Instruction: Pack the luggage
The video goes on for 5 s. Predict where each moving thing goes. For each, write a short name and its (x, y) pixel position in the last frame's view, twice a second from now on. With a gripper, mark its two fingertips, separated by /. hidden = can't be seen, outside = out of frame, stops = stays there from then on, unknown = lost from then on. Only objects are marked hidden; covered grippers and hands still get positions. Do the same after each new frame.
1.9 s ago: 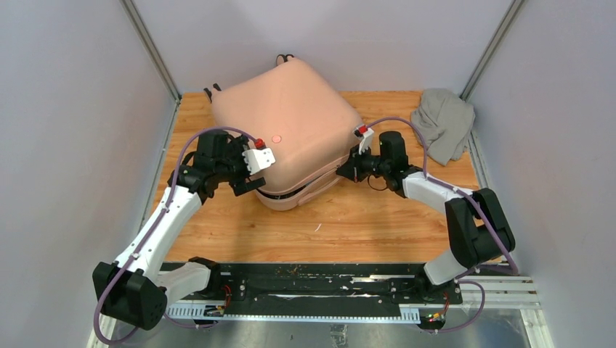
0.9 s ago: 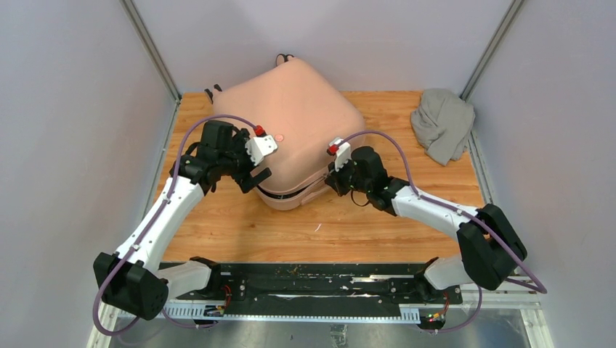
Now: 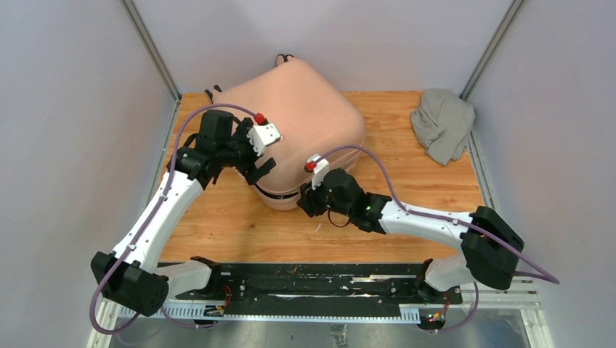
pink hard-shell suitcase: (288, 131) (288, 131) (288, 131) (289, 131) (296, 131) (302, 130) stops
robot's left gripper: (255, 145)/(269, 171) (225, 125)/(246, 145) (210, 131)/(233, 148) (208, 129)/(232, 146) (187, 120)/(215, 136) (199, 128)/(216, 153) (216, 126)/(222, 154) (219, 120)/(226, 147) (220, 117)/(227, 141) (220, 116)/(227, 135) (220, 108)/(228, 135)
robot's right gripper: (298, 201)/(306, 194) (330, 189)/(344, 191) (330, 188)/(342, 193) (329, 181)/(339, 186) (362, 176)/(362, 176) (365, 152)/(371, 154) (365, 155)/(377, 157) (364, 168)/(375, 167) (356, 173)/(364, 169) (357, 173)/(366, 168) (361, 168)/(371, 164)

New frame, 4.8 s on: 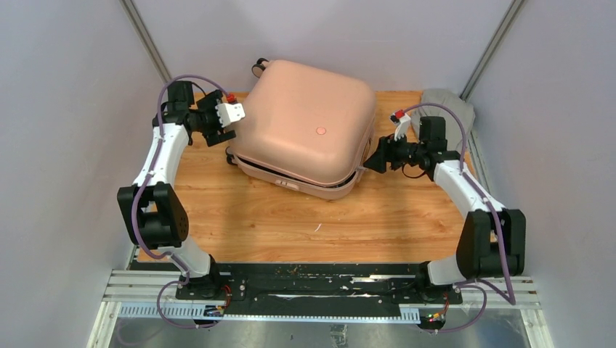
robot's right gripper: (364, 164)/(375, 158) (357, 166)/(363, 162) (355, 171)/(359, 169) (357, 174)/(357, 174) (358, 175)/(358, 175) (356, 179)/(356, 179) (342, 208)/(342, 208) (361, 186)/(376, 181) (357, 177)/(369, 173) (354, 173)/(360, 170) (355, 174)/(358, 172)

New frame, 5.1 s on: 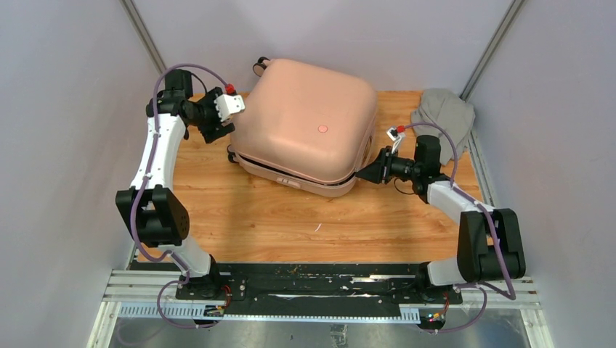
pink hard-shell suitcase: (303, 127) (303, 127) (303, 127) (304, 127) (304, 127) (304, 127) (305, 127) (305, 126) (304, 125) (290, 121) (281, 119)
robot's left gripper: (218, 112)/(226, 134) (229, 118)/(232, 141) (229, 123)/(230, 137) (228, 123)/(230, 137) (228, 123)/(230, 137) (227, 124)/(231, 138) (227, 125)/(231, 138) (228, 127)/(233, 139) (222, 119)/(228, 132) (204, 119)/(212, 131) (200, 121)/(208, 133)
robot's right gripper: (356, 174)/(359, 172) (357, 177)/(359, 175) (356, 180)/(360, 178) (358, 173)/(366, 169) (356, 174)/(358, 173) (360, 174)/(360, 174) (353, 181)/(353, 181) (345, 200)/(352, 194) (357, 180)/(369, 175) (336, 171)/(344, 165) (346, 162)/(354, 156)

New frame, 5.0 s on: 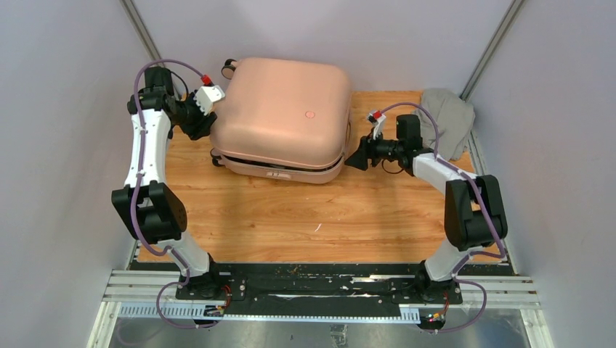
robot's right gripper: (345, 162)/(353, 155) (341, 162)/(345, 156) (342, 160)/(343, 159) (344, 160)/(344, 160) (345, 163)/(345, 163) (345, 164)/(345, 164) (329, 191)/(329, 191) (350, 170)/(359, 163) (345, 167)/(354, 155) (344, 165)/(349, 157) (342, 163)/(344, 158)

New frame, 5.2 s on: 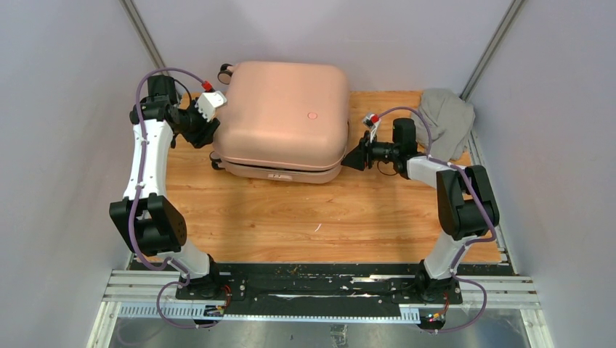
robot's right gripper: (340, 162)/(343, 158) (342, 160)/(342, 160) (344, 161)/(344, 161) (336, 184)/(337, 184) (345, 160)/(355, 151) (344, 159)/(349, 149) (343, 151)/(343, 145) (343, 148)/(343, 148) (344, 149)/(344, 149) (342, 156)/(342, 156) (335, 170)/(335, 170)

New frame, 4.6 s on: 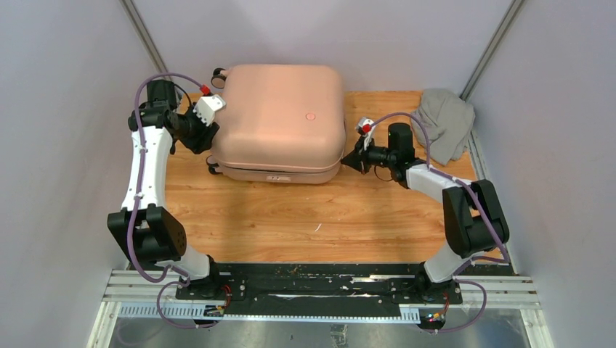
robot's right gripper: (340, 162)/(340, 162) (333, 170)/(333, 170) (335, 181)/(341, 174) (348, 173)/(361, 161) (345, 168)/(350, 162) (348, 162)/(348, 162) (351, 167)/(355, 163) (362, 152)/(377, 149) (352, 157)/(362, 158) (346, 154)/(350, 155) (344, 166)/(345, 166)

